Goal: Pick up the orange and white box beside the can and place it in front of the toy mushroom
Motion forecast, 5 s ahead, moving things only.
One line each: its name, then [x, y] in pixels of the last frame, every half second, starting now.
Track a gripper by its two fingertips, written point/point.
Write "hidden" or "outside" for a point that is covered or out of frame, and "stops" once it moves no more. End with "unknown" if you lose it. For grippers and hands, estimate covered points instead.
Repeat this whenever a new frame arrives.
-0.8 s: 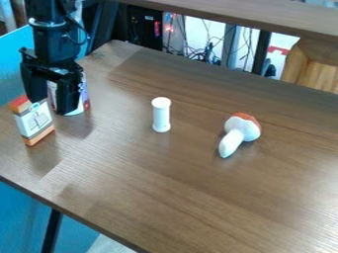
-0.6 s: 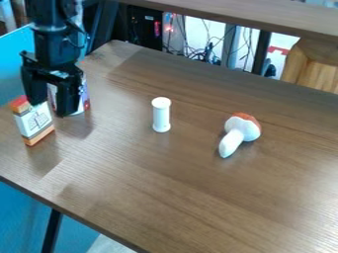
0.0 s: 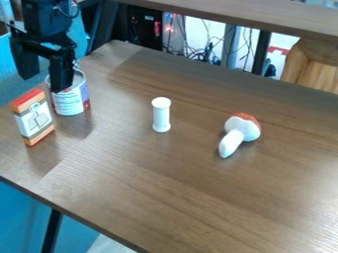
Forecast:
orange and white box: [32, 117] [32, 117] [32, 117] [32, 116] [33, 117] [39, 115] [70, 104] [102, 93] [135, 98] [169, 129] [193, 177]
black robot gripper: [29, 77]/[61, 90] [0, 75]/[26, 89] [0, 84]/[22, 98] [0, 93]/[23, 107] [3, 102]/[32, 115] [19, 101]/[39, 110] [53, 88]/[70, 98] [86, 75]/[101, 86] [121, 77]/[135, 88] [156, 106]/[170, 119] [181, 156]/[195, 170]

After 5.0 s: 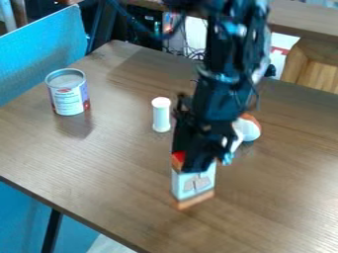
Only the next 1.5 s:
orange and white box: [193, 177] [201, 181] [204, 183] [205, 183]
black robot gripper: [181, 156]/[195, 170] [191, 164]/[204, 180] [180, 152]/[201, 171] [131, 101]/[157, 118]

